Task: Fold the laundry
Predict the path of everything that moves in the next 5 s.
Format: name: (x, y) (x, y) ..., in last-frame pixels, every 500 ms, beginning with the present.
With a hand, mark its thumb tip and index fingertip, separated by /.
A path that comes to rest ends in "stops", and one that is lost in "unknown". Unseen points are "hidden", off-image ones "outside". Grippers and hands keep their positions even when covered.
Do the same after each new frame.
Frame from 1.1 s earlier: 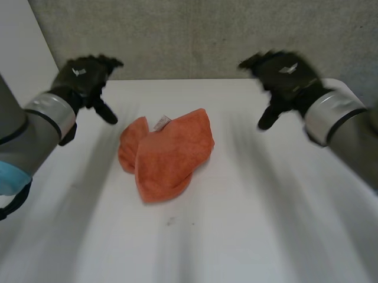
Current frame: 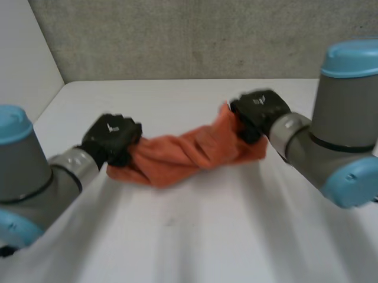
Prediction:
orange towel: (189, 151) (193, 166) (196, 180) (201, 171) (207, 145) (213, 160) (195, 154) (195, 154) (197, 155) (200, 141) (181, 41)
left robot hand: (128, 162)/(136, 145) (133, 172)/(142, 155) (137, 183)/(147, 166) (131, 175)/(138, 158) (116, 157)/(121, 140) (109, 167)/(113, 150) (91, 156)/(94, 142) (89, 157)/(92, 143) (89, 163)/(92, 149) (83, 163)/(88, 148) (61, 56)/(66, 42)
right robot hand: (245, 139)/(235, 117) (249, 170)/(230, 149) (253, 201)/(226, 182) (268, 205)/(241, 184) (291, 193)/(269, 168) (297, 172)/(278, 137) (303, 202)/(283, 170) (296, 197)/(282, 171) (303, 181)/(293, 168) (340, 157)/(325, 146) (342, 43)/(334, 32)

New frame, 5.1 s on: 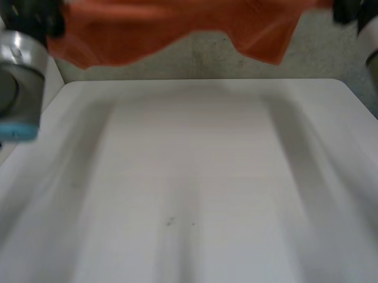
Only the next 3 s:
orange towel: (177, 21) (189, 154) (188, 153) (188, 153) (187, 153) (203, 157) (207, 105)
left robot hand: (57, 34)/(62, 21) (103, 193)/(110, 168) (89, 165)/(101, 126) (76, 183)/(85, 158) (70, 184)/(76, 169) (48, 158)/(57, 143) (52, 50)/(59, 38)
right robot hand: (343, 21)/(335, 9) (293, 174)/(283, 160) (298, 171)/(290, 158) (300, 173)/(292, 160) (302, 174)/(294, 160) (349, 158)/(336, 148) (347, 67)/(337, 51)

